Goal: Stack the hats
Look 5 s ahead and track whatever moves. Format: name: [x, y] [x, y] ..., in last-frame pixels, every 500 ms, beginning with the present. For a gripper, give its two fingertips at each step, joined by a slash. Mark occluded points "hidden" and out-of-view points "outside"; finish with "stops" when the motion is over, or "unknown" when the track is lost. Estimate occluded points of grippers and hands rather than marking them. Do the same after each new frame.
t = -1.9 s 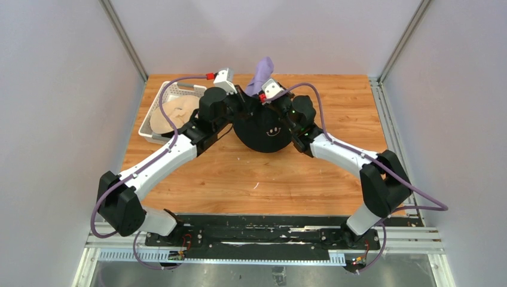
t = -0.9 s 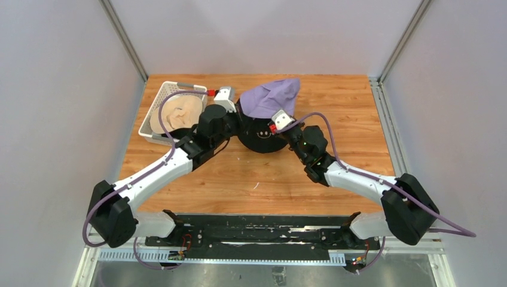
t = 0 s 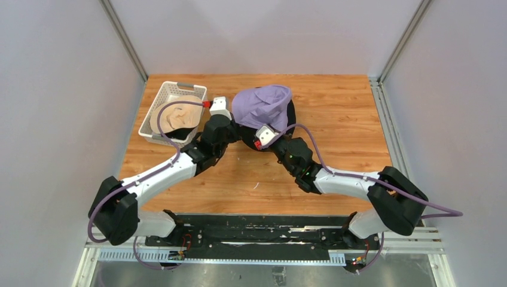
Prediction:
black bucket hat: [265, 118] [266, 115] [267, 114] [267, 114] [267, 114] [267, 114] [266, 111] [265, 108] [264, 105] stops
robot's left gripper: [236, 124]/[236, 124] [232, 128]/[236, 127] [207, 110]/[224, 104] [236, 108]/[241, 103] [241, 107]/[244, 104] [245, 103]/[245, 103] [242, 99]/[242, 99] [238, 99]/[238, 99] [236, 103]/[236, 103] [235, 103]/[235, 103] [233, 99]/[233, 99]
robot's right gripper: [268, 124]/[269, 124] [272, 127]/[272, 127] [279, 126]/[279, 126] [280, 126]/[280, 126] [280, 126]/[281, 125] [280, 126]/[281, 125] [281, 125]/[282, 124] [282, 121]/[282, 121] [283, 117]/[283, 117] [280, 121]/[286, 117] [299, 111]/[310, 105]

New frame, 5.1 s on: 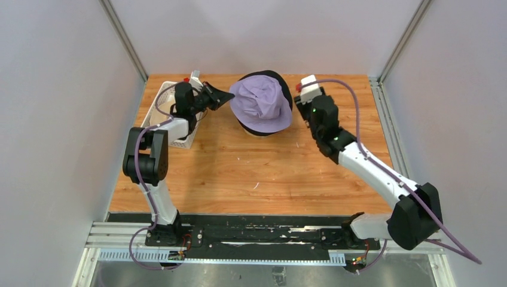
robot's left gripper: [233, 95]/[233, 95] [237, 90]/[237, 90] [238, 87]/[238, 87] [238, 87]/[238, 87] [238, 87]/[238, 87] [239, 88]/[239, 88] [239, 88]/[239, 88] stops
robot's right gripper: [307, 101]/[319, 97] [318, 93]/[328, 92] [303, 94]/[309, 94] [296, 86]/[296, 88] [296, 83]/[295, 85] [283, 89]/[281, 91] [281, 90]/[279, 92] [278, 92]/[277, 94] [278, 91]/[278, 91] [284, 91]/[284, 91] [289, 90]/[289, 90]

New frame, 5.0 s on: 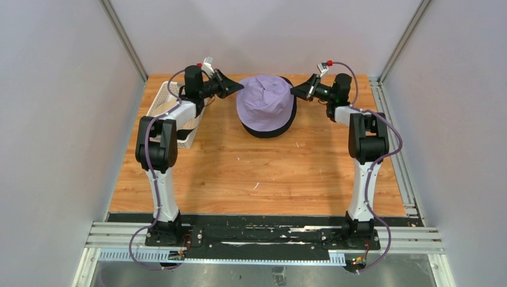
black bucket hat: [267, 107] [268, 109] [268, 112] [269, 116] stops
robot's left gripper: [242, 86]/[242, 86] [243, 91]/[243, 91] [241, 99]/[241, 99] [239, 105]/[239, 105] [238, 107]/[239, 106] [221, 107]/[227, 104] [225, 124]/[232, 119] [238, 133]/[241, 127] [242, 128]/[244, 123] [246, 124]/[247, 120] [247, 120]/[247, 120]
robot's right gripper: [289, 90]/[289, 91] [290, 92]/[291, 92] [291, 97]/[291, 97] [292, 103]/[292, 103] [292, 103]/[292, 104] [297, 105]/[301, 109] [307, 92]/[313, 95] stops

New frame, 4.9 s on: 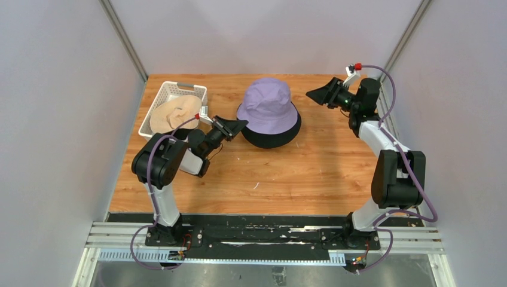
robot's right gripper: [307, 93]/[314, 95] [307, 93]/[313, 94] [304, 94]/[309, 96] [299, 98]/[302, 102] [294, 98]/[296, 101] [292, 100]/[293, 103] [292, 101]/[291, 104] [292, 100]/[291, 103] [292, 99]/[290, 102] [290, 100]/[289, 104] [288, 103]/[288, 103]

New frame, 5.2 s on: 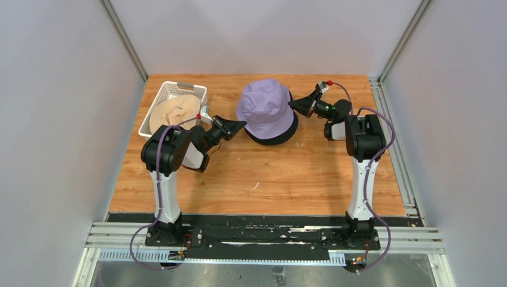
robot's left gripper: [245, 121]/[245, 121] [245, 123]/[245, 123] [244, 124]/[244, 124] [250, 130]/[250, 130] [263, 136]/[263, 136] [277, 144]/[277, 143] [283, 151]/[283, 151] [243, 141]/[250, 139] [219, 139]/[230, 135] [219, 133]/[229, 128] [221, 131]/[230, 125]
robot's right gripper: [289, 103]/[288, 103] [292, 110]/[292, 111] [295, 111]/[295, 111] [300, 104]/[302, 104] [302, 103]/[304, 104] [306, 102]/[308, 103] [307, 108]/[315, 110] [303, 122]/[308, 127] [302, 122]/[303, 128] [302, 120]/[301, 125] [298, 117]/[297, 122]

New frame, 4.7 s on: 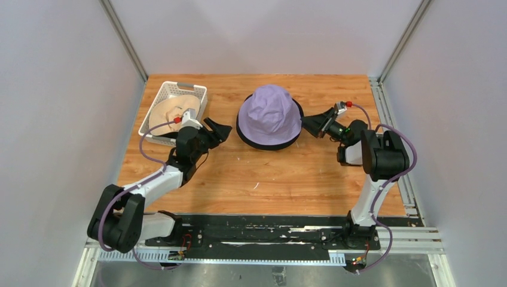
robot's left gripper: [221, 131]/[230, 126] [221, 130]/[229, 124] [221, 128]/[229, 123] [223, 128]/[230, 123] [228, 127]/[235, 122] [234, 120]/[237, 117] [232, 119]/[235, 116] [236, 120]/[238, 118] [242, 117]/[244, 116] stops
robot's right gripper: [301, 118]/[300, 122] [297, 118]/[296, 123] [296, 121]/[295, 125] [296, 118]/[296, 119] [296, 113]/[296, 114] stops

